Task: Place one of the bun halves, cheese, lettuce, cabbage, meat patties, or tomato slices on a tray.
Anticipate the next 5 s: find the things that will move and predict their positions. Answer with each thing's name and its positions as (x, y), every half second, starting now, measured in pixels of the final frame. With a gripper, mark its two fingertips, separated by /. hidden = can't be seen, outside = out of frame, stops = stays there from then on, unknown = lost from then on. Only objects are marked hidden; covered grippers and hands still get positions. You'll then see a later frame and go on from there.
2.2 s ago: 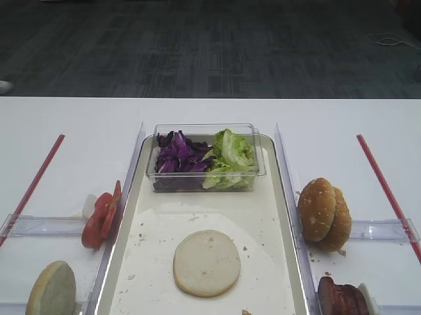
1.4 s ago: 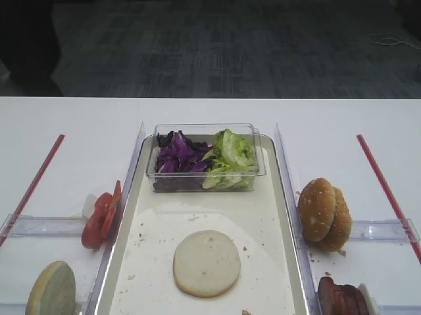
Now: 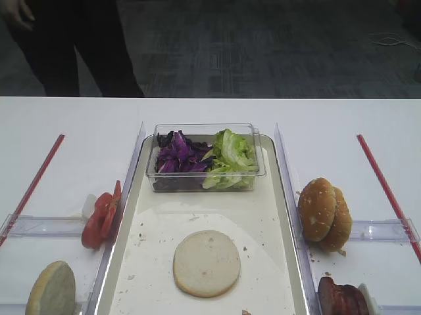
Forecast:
robot's right gripper: outside outside outside outside outside (397, 131)/outside (379, 123)/(410, 123) (374, 113)/(403, 113) (344, 113)/(370, 113) (298, 116)/(323, 114) (264, 119)/(288, 117)

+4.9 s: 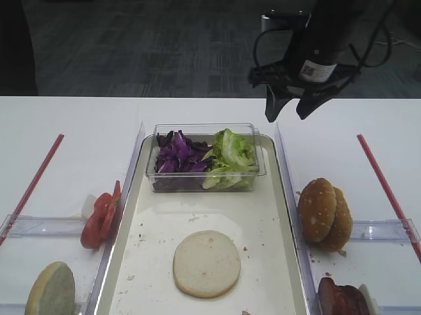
green lettuce leaf: (233, 150) (233, 150) (233, 150) (233, 150) (233, 152) (233, 152) (233, 147) (232, 137) (234, 129) (242, 140) (257, 177)
robot's right gripper: (273, 117)/(297, 115) (236, 130)/(259, 127) (222, 145)/(242, 142) (222, 152)/(242, 148) (226, 165)/(238, 162) (234, 163)/(235, 163) (236, 155)/(237, 155) (230, 137)/(231, 137) (229, 128)/(230, 128) (244, 145)/(245, 144) (255, 176)/(256, 176)

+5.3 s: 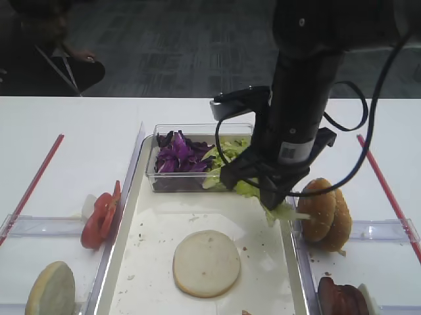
green lettuce leaf: (265, 198) (260, 239) (249, 239) (229, 233) (215, 238) (206, 248) (207, 253) (205, 254) stops
robot's right gripper: (265, 203)/(266, 203) (259, 249)/(260, 248) (252, 251)/(253, 250) (231, 245)/(232, 244) (208, 256)/(209, 255) (207, 263)/(208, 262) (208, 269)/(209, 267) (189, 283)/(217, 260) (185, 277)/(215, 254) (156, 215)/(189, 195) (151, 207)/(184, 187)

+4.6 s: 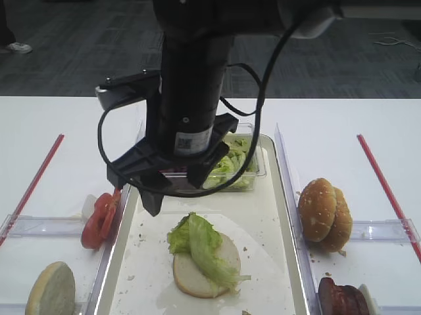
robot's right gripper: (153, 210)/(186, 191) (151, 207)/(185, 187) (212, 159)/(243, 150) (303, 121)/(332, 120) (371, 111)/(403, 112) (380, 111)/(412, 112) (398, 130)/outside outside outside outside outside

